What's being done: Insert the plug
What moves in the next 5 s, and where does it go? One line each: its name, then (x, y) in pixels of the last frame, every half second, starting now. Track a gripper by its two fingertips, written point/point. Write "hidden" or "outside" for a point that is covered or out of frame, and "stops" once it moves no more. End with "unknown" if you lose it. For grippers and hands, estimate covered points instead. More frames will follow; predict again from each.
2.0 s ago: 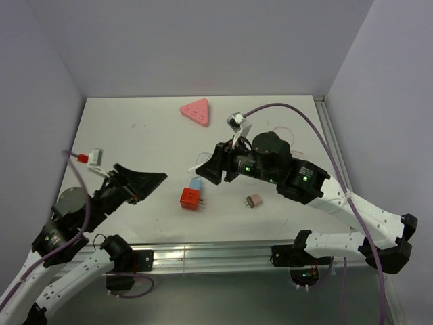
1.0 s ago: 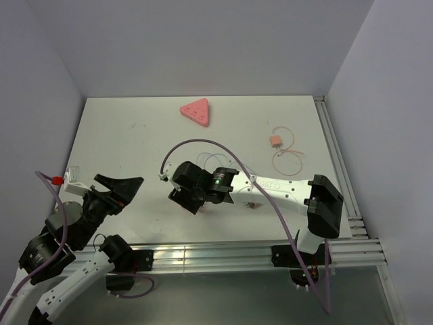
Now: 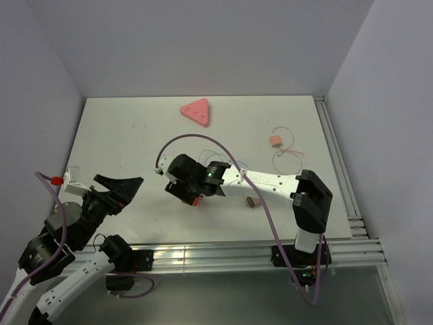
red cube socket: (190, 196) (190, 196) (190, 196) (187, 195) (178, 194) (176, 195) (178, 195) (180, 194) (182, 194) (183, 194) (185, 188)
thin light blue cable: (220, 162) (220, 162) (220, 162) (220, 162) (220, 163) (220, 164) (219, 164) (218, 164) (218, 164) (218, 164) (198, 156)
robot's left gripper: (129, 187)/(141, 177) (129, 187)/(141, 177) (128, 188)/(140, 178) (128, 188)/(140, 178) (130, 188)/(141, 179) (129, 189)/(140, 180) (129, 190)/(140, 180) (147, 195)/(162, 184) (155, 193)/(165, 185) (169, 193)/(170, 193) (175, 191)/(175, 191)
robot's right gripper: (185, 196)/(192, 182) (187, 191)/(195, 178) (186, 193)/(193, 179) (183, 192)/(190, 179) (174, 191)/(184, 180) (170, 189)/(182, 181) (185, 202)/(203, 188) (207, 179)/(230, 174) (229, 196)/(234, 197) (198, 194)/(201, 195) (193, 187)/(197, 187)

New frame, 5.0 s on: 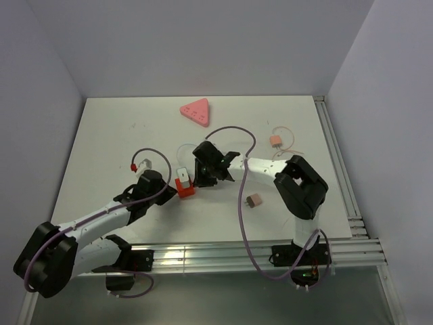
thin light blue cable: (198, 156) (190, 153) (183, 151) stops
pinkish-brown plug: (254, 200) (254, 200) (254, 200) (253, 200) (244, 198) (208, 206) (206, 204) (205, 203) (202, 210) (201, 210) (204, 220)
robot's left gripper: (176, 191)/(176, 191) (189, 204)/(189, 203) (175, 198)/(185, 193) (177, 199)/(186, 195) (184, 203)/(192, 200) (198, 207)/(205, 204) (198, 209)/(206, 206) (200, 209)/(205, 207) (198, 206)/(204, 203) (201, 205)/(202, 204) (203, 213)/(204, 214)
robot's right gripper: (193, 186)/(198, 186) (197, 169)/(215, 166) (236, 197)/(258, 197) (244, 201)/(264, 201) (240, 201)/(251, 200) (206, 211)/(215, 206) (206, 210)/(215, 205) (205, 210)/(214, 205) (201, 215)/(210, 209) (202, 215)/(211, 209) (214, 215)/(223, 206)

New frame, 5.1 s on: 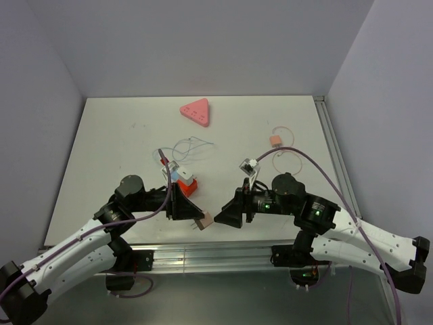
red cube socket: (186, 187) (186, 187) (186, 187) (186, 187) (186, 187) (190, 184) (195, 180) stops
white plug adapter: (185, 175) (185, 175) (185, 175) (185, 175) (185, 175) (188, 173) (192, 171) (192, 171) (192, 171) hidden hidden
thin light blue cable: (181, 150) (181, 150) (181, 150) (181, 150) (181, 150) (181, 151) (179, 153) (171, 158) (168, 165) stops
pinkish-brown plug: (204, 221) (202, 224) (205, 222) (214, 206) (212, 191) (209, 182) (211, 175) (219, 174) (223, 178) (234, 180) (236, 180)
robot's left gripper: (203, 214)/(204, 214) (203, 217)/(203, 219) (203, 218)/(203, 220) (178, 187)/(180, 186) (166, 185)/(166, 185) (175, 177)/(175, 177) (187, 187)/(187, 187) (171, 190)/(185, 184) (177, 152)/(196, 165) (190, 161)/(198, 182) (195, 164)/(201, 184)
robot's right gripper: (213, 218)/(221, 209) (206, 227)/(210, 220) (204, 227)/(206, 224) (217, 208)/(222, 209) (211, 192)/(216, 194) (204, 182)/(208, 185) (209, 177)/(213, 179) (218, 176)/(223, 178) (224, 180)/(228, 180) (235, 182)/(239, 183) (236, 182)/(240, 183)

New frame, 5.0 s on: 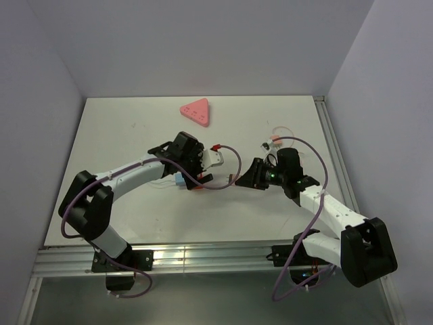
red cube socket: (195, 180) (195, 180) (195, 180) (201, 186) (210, 201) (209, 201) (207, 203) (207, 204) (208, 213) (208, 219) (204, 218)
thin light blue cable: (168, 165) (168, 165) (168, 165) (172, 167) (176, 171) (177, 174) (176, 175) (176, 176) (177, 181) (177, 184) (177, 185)
pinkish-brown plug: (236, 180) (236, 181) (235, 181) (229, 193) (227, 193) (227, 197) (225, 198) (223, 199) (225, 207) (224, 213) (220, 215)
robot's left gripper: (195, 164)/(201, 184) (195, 169)/(199, 186) (195, 171)/(199, 186) (198, 175)/(204, 192) (207, 187)/(210, 206) (207, 190)/(210, 208) (206, 191)/(209, 210) (204, 193)/(208, 212) (204, 198)/(207, 217) (206, 211)/(209, 228) (204, 212)/(209, 229)
robot's right gripper: (236, 182)/(240, 183) (237, 184)/(240, 185) (236, 184)/(240, 185) (229, 197)/(232, 197) (227, 196)/(231, 196) (228, 199)/(231, 200) (227, 199)/(230, 200) (224, 201)/(228, 202) (221, 205)/(225, 206) (221, 217)/(224, 218) (220, 218)/(223, 219)

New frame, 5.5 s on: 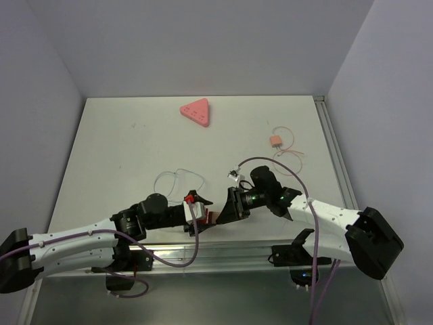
red cube socket: (200, 217) (206, 218) (207, 219) (203, 220) (202, 222) (204, 220) (201, 219) (189, 221) stops
light blue charger: hidden hidden (189, 224) (188, 223) (186, 220) (186, 220) (181, 217) (173, 213) hidden (171, 216) hidden
thin light blue cable: (177, 185) (173, 186) (173, 187) (173, 188) (173, 188) (172, 189) (170, 189) (166, 188) stops
pinkish-brown plug: (214, 217) (221, 216) (225, 215) (225, 213) (225, 213) stops
robot's left gripper: (213, 204)/(216, 224) (218, 203)/(222, 222) (215, 206)/(220, 223) (207, 198)/(218, 220) (199, 183)/(216, 198) (205, 200)/(205, 200) (202, 201)/(202, 201) (179, 201)/(181, 202) (168, 196)/(176, 196) (177, 191)/(177, 191) (189, 192)/(189, 192)
robot's right gripper: (216, 222)/(219, 222) (223, 218)/(226, 219) (225, 217)/(229, 217) (226, 215)/(229, 215) (226, 215)/(230, 215) stops

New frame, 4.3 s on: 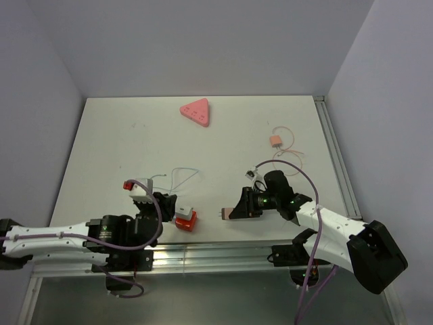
robot's left gripper: (168, 194)/(176, 195) (186, 193)/(186, 193) (190, 196)/(190, 196) (196, 198)/(196, 198) (177, 185)/(198, 185) (175, 208)/(196, 209) (173, 224)/(196, 227) (173, 226)/(194, 227) (178, 220)/(200, 223) (179, 221)/(201, 224) (184, 222)/(198, 223)

